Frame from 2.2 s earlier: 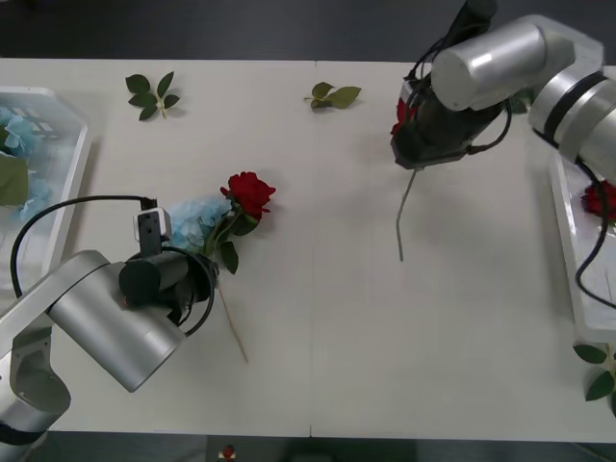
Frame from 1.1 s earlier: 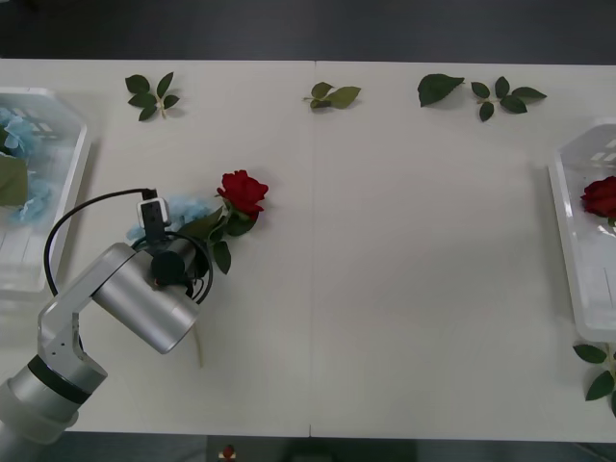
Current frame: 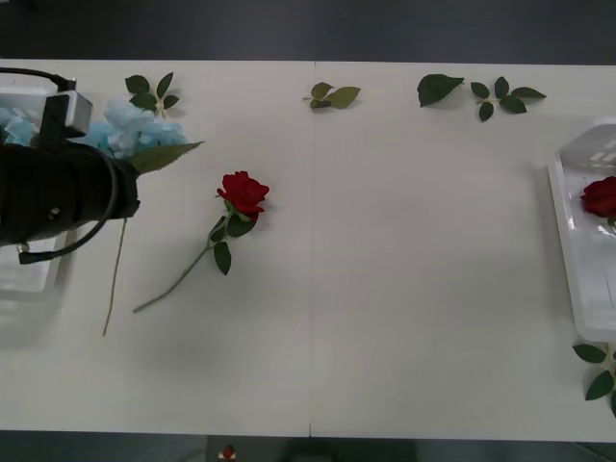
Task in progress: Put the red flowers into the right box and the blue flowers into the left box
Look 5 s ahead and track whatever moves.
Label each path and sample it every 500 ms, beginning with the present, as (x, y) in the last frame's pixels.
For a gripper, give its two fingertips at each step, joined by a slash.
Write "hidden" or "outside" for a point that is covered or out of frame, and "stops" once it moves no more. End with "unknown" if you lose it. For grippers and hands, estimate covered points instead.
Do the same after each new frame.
robot's left gripper: (126, 186)/(126, 186) outside outside outside outside outside (80, 199)/(28, 174) (192, 225)/(153, 205) (222, 215)/(182, 193) (228, 236)/(191, 211) (218, 227)/(210, 222)
robot's right gripper: outside (549, 176)/(571, 162) (490, 183)/(497, 154) (445, 194)/(453, 163) (416, 207)/(417, 168) (409, 213)/(410, 172) (410, 216)/(412, 174) (413, 222)/(415, 179) (415, 232)/(417, 189) (415, 232)/(417, 190) (411, 242)/(414, 200)

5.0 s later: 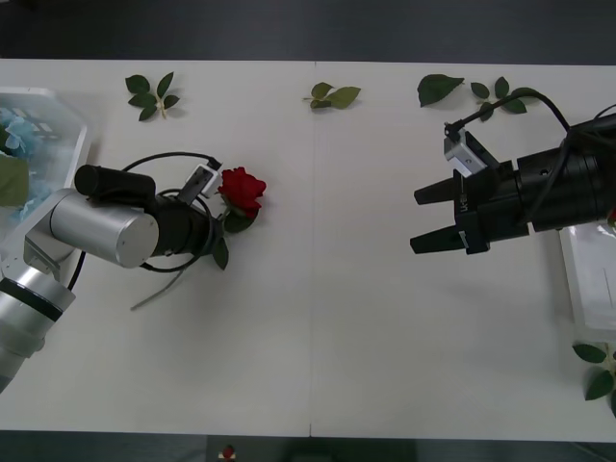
red rose: (220, 221) (223, 169) (220, 120) (254, 114) (289, 109) (319, 104) (334, 102) (348, 100) (474, 114) hidden hidden
robot's left gripper: (218, 227)/(210, 222) (223, 180)/(222, 180) (211, 132)/(211, 132) (274, 111)/(274, 111) (314, 124)/(314, 124) (319, 127)/(319, 127) (284, 128)/(279, 131) (195, 194)/(192, 192) (194, 221)/(183, 206) (230, 197)/(213, 178) (212, 177)/(196, 167)
robot's right gripper: (411, 242)/(414, 200) (411, 242)/(414, 200) (366, 282)/(374, 247) (297, 277)/(311, 243) (272, 273)/(294, 241) (269, 253)/(272, 249) (270, 251)/(271, 251) (300, 240)/(300, 240) (496, 236)/(496, 236) outside outside

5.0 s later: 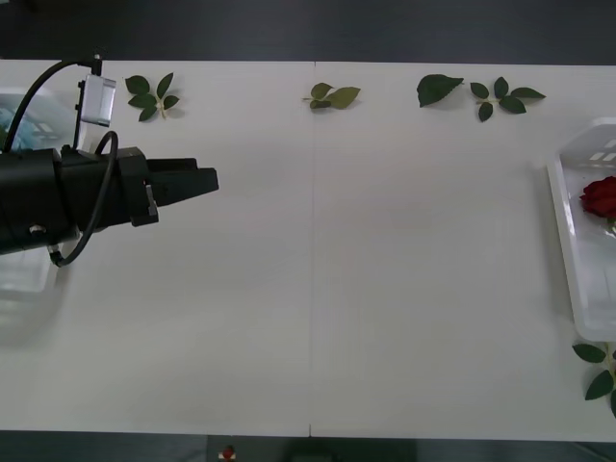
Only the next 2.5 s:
robot's left gripper: (212, 177)/(196, 167) (171, 172)/(158, 160) (161, 198)/(151, 181) stops
robot's right gripper: outside outside outside (531, 167)/(537, 132) (446, 199)/(447, 146) (403, 218)/(395, 164)

